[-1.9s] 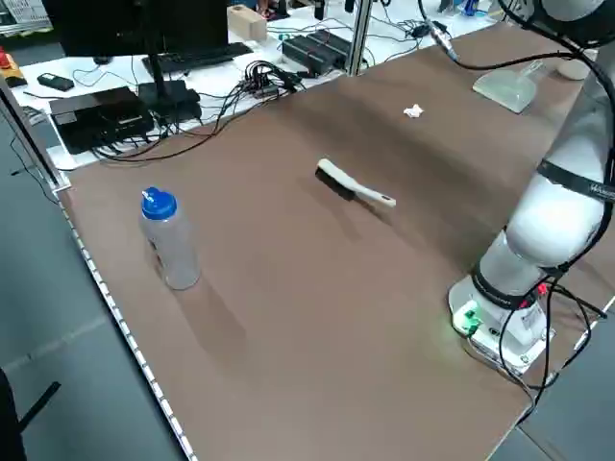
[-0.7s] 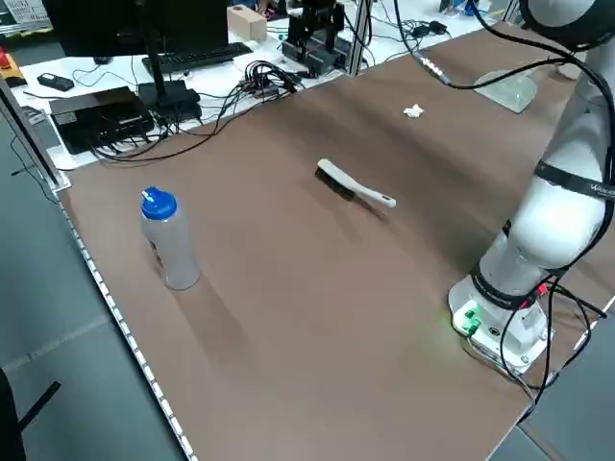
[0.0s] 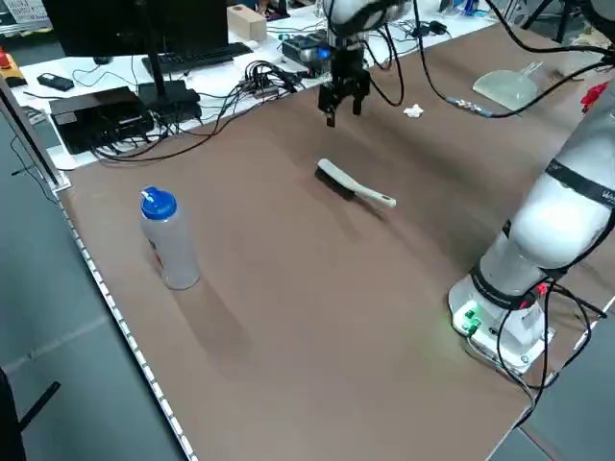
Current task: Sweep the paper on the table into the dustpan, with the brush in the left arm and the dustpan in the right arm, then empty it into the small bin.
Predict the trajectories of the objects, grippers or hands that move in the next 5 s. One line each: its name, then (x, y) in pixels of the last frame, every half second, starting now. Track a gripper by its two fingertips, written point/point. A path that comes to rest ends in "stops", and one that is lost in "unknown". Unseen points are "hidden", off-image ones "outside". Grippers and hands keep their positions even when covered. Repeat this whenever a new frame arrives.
white brush with black bristles: (352, 183) (352, 183) (352, 183) (352, 183) (352, 183) (352, 183) (352, 183) (350, 182) (348, 171) (348, 153) (359, 135)
robot's left gripper: (356, 115)/(333, 126) (370, 150)/(350, 164) (379, 176)/(361, 190) (387, 186)/(372, 199) (386, 189)/(373, 200) (385, 193)/(373, 202) (382, 197)/(374, 203) (380, 199)/(374, 203) (373, 187)/(368, 191) (375, 170)/(370, 173) (384, 151)/(378, 154)
robot's right gripper: outside outside (540, 7)/(562, 8) (535, 37)/(557, 38) (532, 51)/(554, 54) (530, 52)/(550, 57) (528, 59)/(548, 64) (527, 64)/(544, 69) (529, 67)/(538, 70) (530, 68)/(536, 70) (526, 69)/(533, 71)

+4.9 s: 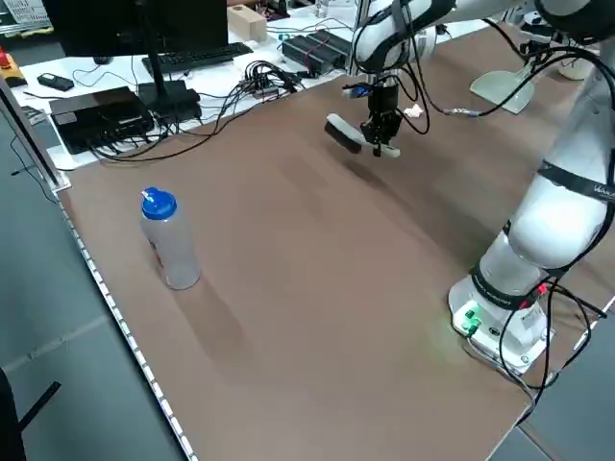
white brush with black bristles: (358, 136) (363, 128) (377, 126) (393, 125) (401, 123) (404, 120) (410, 119) (417, 118) (421, 118) (426, 117) (432, 115)
pale green dustpan: (505, 88) (497, 92) (489, 94) (481, 96) (473, 97) (467, 98) (464, 99) (460, 100) (457, 100) stops
robot's left gripper: (384, 153)/(377, 155) (386, 141)/(379, 143) (398, 141)/(391, 143) (417, 137)/(410, 139) (420, 133)/(413, 135) (424, 133)/(418, 135) (434, 130)/(428, 132) (437, 128)/(432, 130) (443, 131)/(438, 132) (450, 125)/(445, 126) (454, 131)/(449, 133)
robot's right gripper: (528, 69)/(535, 71) (521, 72)/(527, 74) (513, 75)/(520, 77) (507, 75)/(514, 78) (503, 75)/(509, 78) (498, 78)/(504, 81) (495, 80)/(501, 84) (493, 81)/(498, 85) stops

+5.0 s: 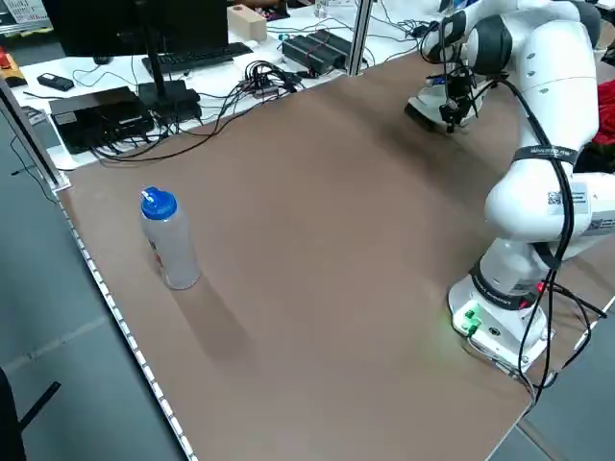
white brush with black bristles: (432, 115) (436, 115) (440, 113) (446, 110) (429, 106) (398, 103) (366, 99) (350, 117) (333, 135) (321, 150) (327, 157)
pale green dustpan: (454, 100) (451, 99) (450, 98) (450, 96) (455, 86) (462, 72) (469, 58) hidden hidden hidden hidden
robot's left gripper: (454, 131)/(449, 133) (455, 129)/(451, 131) (464, 125)/(459, 127) (470, 125)/(465, 127) (464, 119)/(460, 121) (440, 101)/(436, 102) (395, 108)/(390, 109) (355, 120)/(349, 122) (332, 151)/(326, 155) (350, 169)/(344, 172) (357, 177)/(351, 180)
robot's right gripper: (490, 83)/(495, 86) (489, 83)/(495, 86) (489, 83)/(495, 86) (489, 83)/(494, 87) (491, 81)/(497, 84) (504, 60)/(509, 63) (515, 39)/(520, 42) (519, 32)/(524, 34) (529, 18)/(532, 20) (546, 9)/(547, 11) (557, 6)/(557, 7)

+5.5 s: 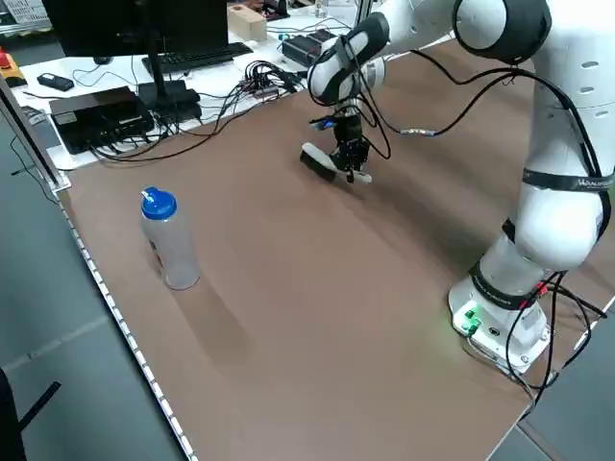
robot's left gripper: (358, 178)/(352, 181) (358, 178)/(349, 182) (361, 171)/(343, 179) (349, 125)/(327, 133) (333, 53)/(310, 62) (337, 26)/(314, 33) (351, 7)/(328, 14) outside outside stops
robot's right gripper: outside outside outside outside outside outside outside outside outside outside (578, 8)/(571, 3)

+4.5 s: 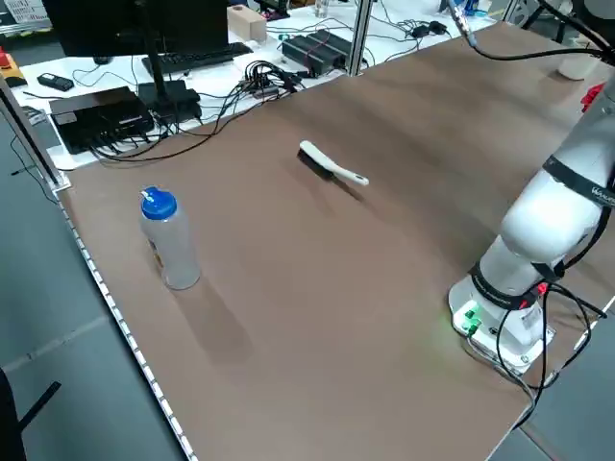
robot's right gripper: outside (578, 8)/(571, 3) (585, 8)/(578, 3) (587, 7)/(581, 1) (589, 10)/(583, 4) (592, 11)/(587, 6) (594, 12)/(589, 6) (594, 12)/(589, 6) (594, 10)/(589, 4) stops

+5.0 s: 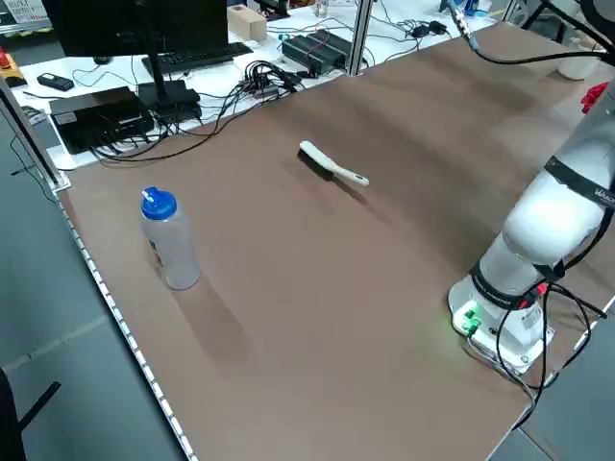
pale green dustpan: hidden hidden hidden hidden (518, 13) (517, 40) (515, 68) (510, 78) (505, 85) stops
robot's right gripper: (590, 9)/(585, 2) outside outside outside outside/(580, 0) (557, 20)/(565, 22) (538, 45)/(546, 47) (526, 59)/(533, 61) (522, 64)/(529, 66) (520, 65)/(528, 68) (516, 61)/(531, 65)

